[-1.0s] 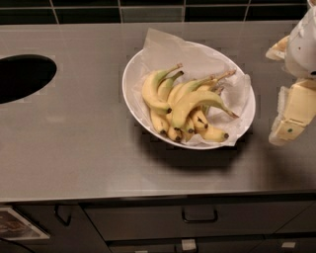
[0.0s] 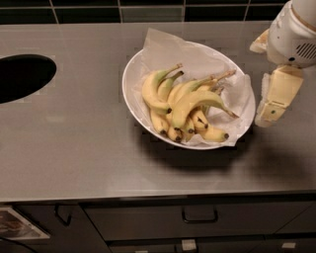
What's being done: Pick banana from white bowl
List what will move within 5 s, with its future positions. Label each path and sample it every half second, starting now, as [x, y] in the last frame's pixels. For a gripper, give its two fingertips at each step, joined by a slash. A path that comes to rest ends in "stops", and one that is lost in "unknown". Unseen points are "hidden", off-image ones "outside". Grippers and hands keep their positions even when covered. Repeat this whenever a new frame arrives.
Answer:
robot gripper: [251, 49]/[258, 124] [231, 54]/[244, 120] [225, 55]/[239, 119] [214, 59]/[228, 120] [203, 65]/[216, 121] [197, 71]/[209, 118] [195, 75]/[206, 117] [193, 81]/[204, 119] [191, 85]/[201, 123] [191, 86]/[201, 121] [191, 87]/[201, 118]

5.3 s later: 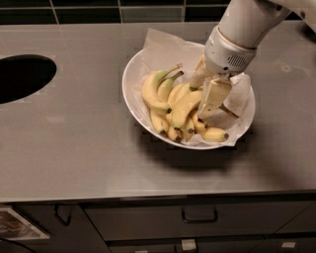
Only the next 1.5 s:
robot gripper: [192, 87]/[200, 117] [194, 89]/[199, 111] stops

